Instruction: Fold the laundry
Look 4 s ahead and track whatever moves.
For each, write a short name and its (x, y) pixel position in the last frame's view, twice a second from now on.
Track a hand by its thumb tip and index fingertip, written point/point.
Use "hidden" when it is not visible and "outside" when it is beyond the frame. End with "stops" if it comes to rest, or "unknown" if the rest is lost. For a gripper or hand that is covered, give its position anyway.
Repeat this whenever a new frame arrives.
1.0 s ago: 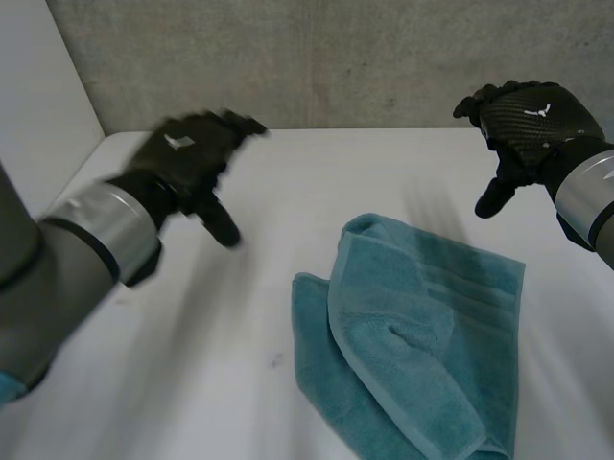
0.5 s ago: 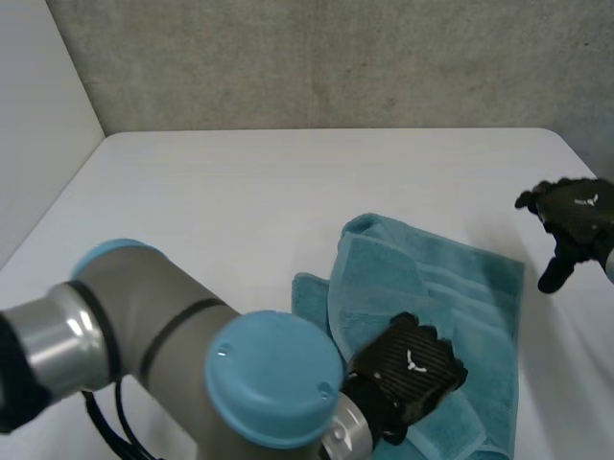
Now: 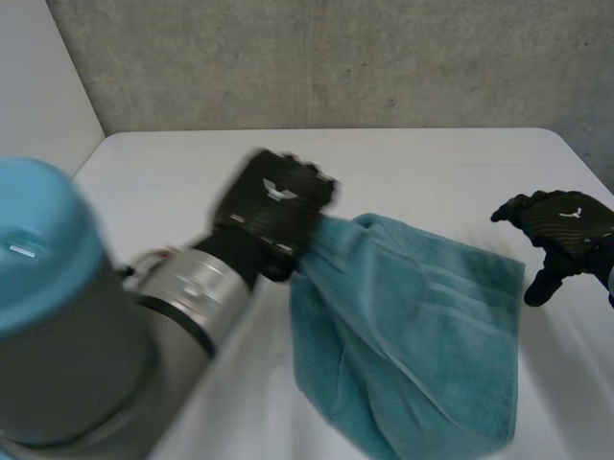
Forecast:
teal towel: (401, 336) (344, 315) (312, 284) (318, 238) (322, 208) (321, 232) (317, 230) (323, 232) (346, 247)
left robot hand: (306, 247)/(324, 216) (171, 253)/(185, 226) (96, 245)/(106, 222) (110, 218)/(116, 197) (124, 214)/(132, 183) (141, 288)/(166, 219) (164, 291)/(168, 249) (107, 273)/(114, 251) (69, 252)/(81, 228)
right robot hand: (531, 301)/(493, 218) (504, 313)/(467, 236) (485, 303)/(454, 239) (479, 259)/(460, 219) (474, 234)/(464, 212) (470, 273)/(457, 250) (470, 279)/(458, 255) (495, 269)/(482, 247) (547, 264)/(529, 242)

